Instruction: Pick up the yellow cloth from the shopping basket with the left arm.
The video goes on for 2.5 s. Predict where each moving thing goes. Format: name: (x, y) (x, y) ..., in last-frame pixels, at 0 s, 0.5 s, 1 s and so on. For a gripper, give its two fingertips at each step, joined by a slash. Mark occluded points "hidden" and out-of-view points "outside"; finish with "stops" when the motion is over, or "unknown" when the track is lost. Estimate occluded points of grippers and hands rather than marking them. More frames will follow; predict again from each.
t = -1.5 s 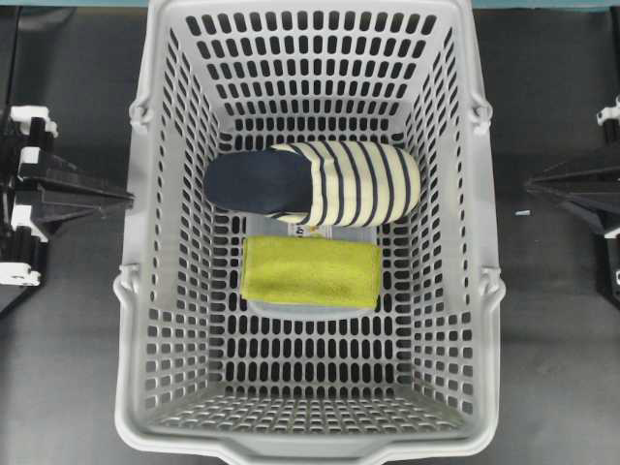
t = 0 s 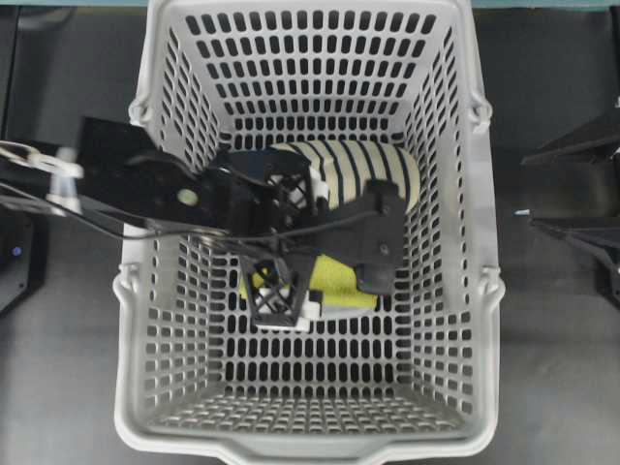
yellow cloth: (310, 271) (310, 272) (310, 272) (326, 241) (321, 234) (312, 230)
left gripper: (306, 229)/(300, 306) (306, 244)/(302, 294) (306, 259)/(303, 281) (309, 218)/(306, 235) (303, 210)/(300, 227) (302, 207)/(300, 224)
right gripper: (521, 162)/(530, 222) (523, 164)/(531, 224) (525, 167)/(532, 226) (533, 165)/(540, 225) stops

